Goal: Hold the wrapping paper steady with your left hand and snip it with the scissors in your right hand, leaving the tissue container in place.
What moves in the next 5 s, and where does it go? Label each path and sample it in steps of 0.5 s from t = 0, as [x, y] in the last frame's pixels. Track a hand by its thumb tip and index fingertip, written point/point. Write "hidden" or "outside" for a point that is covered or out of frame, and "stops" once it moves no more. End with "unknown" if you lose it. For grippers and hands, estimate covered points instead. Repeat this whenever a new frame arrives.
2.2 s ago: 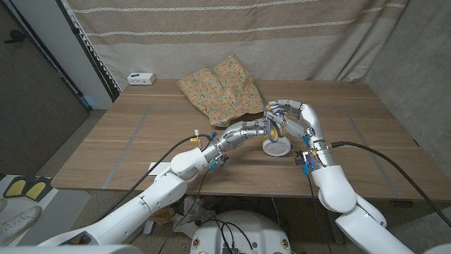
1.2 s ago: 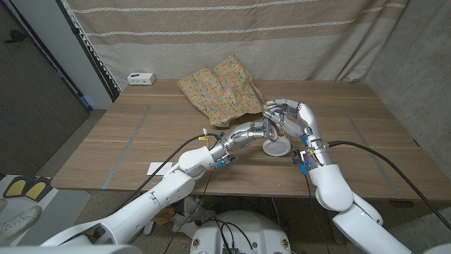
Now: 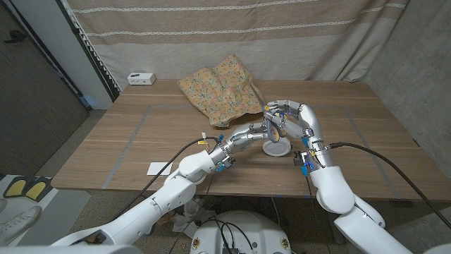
left robot hand: [270, 135]/[273, 124] [270, 135]/[273, 124] [270, 135]/[274, 124] [271, 135]/[274, 124] [272, 134]/[275, 123] [274, 133]/[276, 123] [277, 133]/[277, 122] [279, 133]/[280, 121] [280, 132]/[280, 120] [280, 130]/[280, 118] [280, 129]/[279, 116]

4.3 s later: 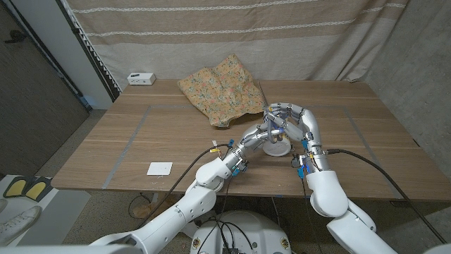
grey and yellow scissors: [270, 119] [270, 118] [270, 118] [269, 117] [266, 117] [263, 116] [261, 115] [258, 113] [252, 110] [247, 105] [240, 103]
left robot hand: [280, 131]/[280, 119] [280, 129]/[280, 117] [280, 128]/[279, 115] [279, 126]/[278, 114] [278, 125]/[278, 113] [277, 123]/[277, 113] [276, 122]/[277, 112] [272, 121]/[274, 110] [267, 118]/[271, 105] [265, 115]/[268, 99] [259, 113]/[264, 99]
right robot hand: [268, 114]/[268, 108] [269, 114]/[270, 107] [271, 114]/[271, 107] [272, 112]/[272, 106] [273, 110]/[275, 104] [275, 107]/[279, 103] [281, 105]/[283, 101] [286, 104]/[287, 99] stops

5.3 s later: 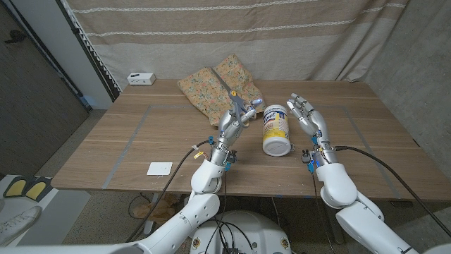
grey and yellow scissors: [236, 102] [236, 103] [235, 104] [234, 104] [233, 105] [230, 106] [223, 108] [217, 109] [211, 111] [207, 113] [207, 113]
left robot hand: [254, 111]/[261, 100] [252, 112]/[259, 103] [250, 113]/[257, 105] [246, 114]/[256, 106] [243, 114]/[255, 107] [238, 115]/[252, 108] [230, 115]/[247, 109] [224, 116]/[244, 109] [216, 118]/[238, 113] [210, 119]/[234, 116] [209, 118]/[233, 117]
right robot hand: [288, 102]/[290, 99] [285, 105]/[287, 102] [282, 107]/[285, 103] [280, 107]/[283, 103] [278, 107]/[282, 103] [276, 106]/[280, 103] [275, 105]/[278, 102] stops

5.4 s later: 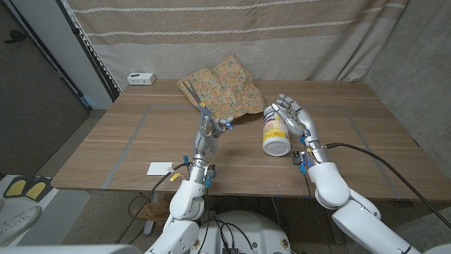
grey and yellow scissors: [206, 112] [202, 112] [199, 114] [199, 113] [196, 115] [195, 115] [194, 116] [194, 117] [194, 117] [195, 120] [197, 123]
left robot hand: [207, 118]/[233, 118] [202, 117]/[228, 119] [199, 116]/[222, 126] [199, 113]/[220, 127] [197, 111]/[217, 129] [194, 109]/[215, 131] [193, 107]/[214, 131] [192, 107]/[214, 131] [192, 107]/[214, 131] [194, 110]/[217, 130] [197, 111]/[221, 127]

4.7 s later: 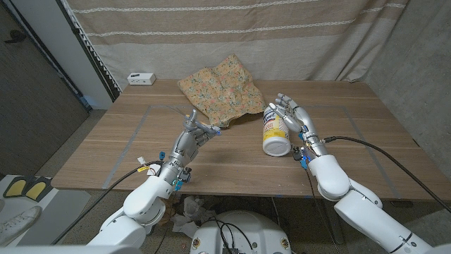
left robot hand: [195, 110]/[219, 129] [198, 112]/[223, 125] [201, 114]/[225, 127] [201, 115]/[224, 130] [201, 117]/[224, 132] [201, 118]/[222, 132] [199, 118]/[221, 133] [197, 119]/[220, 135] [196, 119]/[219, 135] [196, 115]/[221, 134] [198, 113]/[222, 134]
right robot hand: [269, 104]/[276, 99] [268, 104]/[276, 99] [268, 104]/[276, 99] [268, 104]/[276, 99] [268, 104]/[276, 99] [268, 104]/[276, 98] [269, 102]/[277, 96] [270, 101]/[278, 94] [271, 99]/[279, 92] stops

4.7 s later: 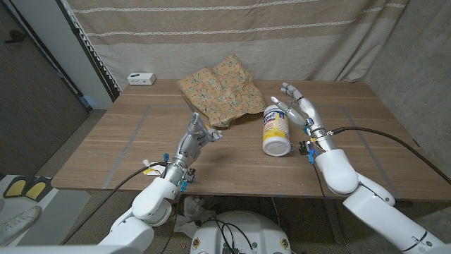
left robot hand: [196, 114]/[221, 134] [199, 113]/[222, 134] [202, 112]/[224, 135] [205, 111]/[225, 135] [204, 111]/[224, 136] [203, 112]/[223, 136] [203, 113]/[223, 136] stops
right robot hand: [271, 97]/[281, 89] [270, 101]/[282, 90] [268, 104]/[282, 91] [266, 107]/[283, 92] [256, 111]/[272, 89] [242, 114]/[256, 89] [232, 118]/[243, 91] [225, 120]/[235, 93] [219, 121]/[228, 95] [216, 123]/[223, 97] [214, 124]/[221, 97]

